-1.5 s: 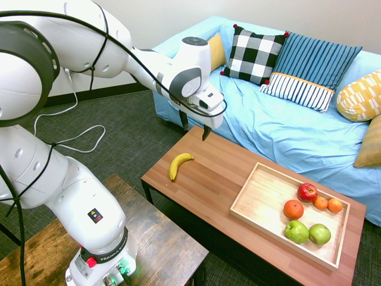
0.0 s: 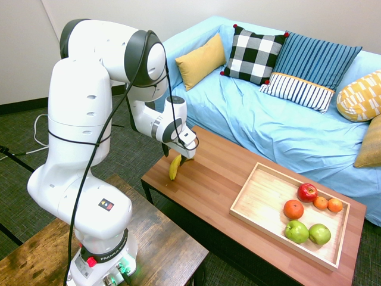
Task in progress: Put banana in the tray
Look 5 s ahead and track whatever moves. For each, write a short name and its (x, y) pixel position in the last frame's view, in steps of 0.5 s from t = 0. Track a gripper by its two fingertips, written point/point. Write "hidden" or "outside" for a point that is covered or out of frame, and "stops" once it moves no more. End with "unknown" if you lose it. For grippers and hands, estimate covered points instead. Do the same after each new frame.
yellow banana: (179, 164) (179, 164) (178, 164) (177, 162) (198, 152) (227, 148) (253, 165) (269, 180) (266, 191) (264, 195) (264, 195)
gripper: (182, 162)/(169, 154) (182, 165)/(169, 157) (181, 166)/(170, 158) (178, 165)/(172, 161) (187, 158)/(184, 155) (226, 147)/(222, 144) (262, 165)/(257, 162) (271, 184)/(267, 180) (267, 193)/(263, 189) (264, 196)/(260, 192) (268, 195)/(260, 188)

